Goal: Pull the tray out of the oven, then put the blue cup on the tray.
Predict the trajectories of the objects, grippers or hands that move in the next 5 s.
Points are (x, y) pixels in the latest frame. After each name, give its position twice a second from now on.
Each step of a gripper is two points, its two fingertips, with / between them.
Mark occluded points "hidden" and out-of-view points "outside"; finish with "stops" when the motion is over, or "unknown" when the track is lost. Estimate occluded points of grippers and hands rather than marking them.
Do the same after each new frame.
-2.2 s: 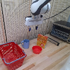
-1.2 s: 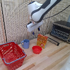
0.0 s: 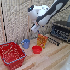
gripper: (43, 27)/(39, 31) (50, 24)/(46, 29) (55, 23)/(51, 28) (55, 26)/(52, 30) (55, 29)/(52, 34) (58, 31)/(55, 35) (61, 31)/(58, 35) (62, 31)/(59, 35) (61, 32)/(59, 34) (61, 32)/(60, 32) (59, 33)/(59, 33)

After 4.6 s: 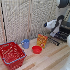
metal oven tray: (63, 31) (63, 31) (63, 31) (63, 31) (60, 32) (58, 33) stops
gripper: (60, 32)/(60, 32) (59, 33)/(59, 33) (59, 33)/(59, 33) (58, 33)/(58, 33) (54, 34)/(54, 34) (53, 35)/(52, 36) (53, 32)/(50, 35) (54, 25)/(50, 29) (52, 22)/(48, 26) (50, 22)/(45, 25) (46, 23)/(40, 25)

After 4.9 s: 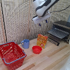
blue cup: (26, 44) (26, 44) (26, 44) (26, 44) (26, 44) (26, 44) (26, 44) (26, 44) (27, 44) (27, 44) (27, 41)
gripper: (47, 23)/(41, 25) (41, 24)/(35, 26) (36, 27)/(29, 28) (32, 33)/(26, 34) (32, 37)/(26, 38) (32, 39)/(26, 41) (34, 41)/(29, 43) (35, 43)/(30, 45) (34, 43)/(30, 45) (32, 43)/(31, 44) (31, 41)/(31, 41)

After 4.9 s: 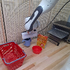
blue cup: (27, 42) (29, 35) (31, 29) (36, 26) (42, 25) (48, 25) (53, 25) (56, 26) (57, 28) (57, 29) (57, 30)
gripper: (31, 41)/(31, 42) (31, 36)/(31, 36) (35, 28)/(35, 28) (41, 25)/(40, 25) (47, 25)/(46, 25) (53, 25)/(52, 25) (58, 25)/(58, 25) (61, 26)/(61, 26) (62, 28)/(61, 28) (62, 30)/(62, 30) (65, 29)/(61, 28)

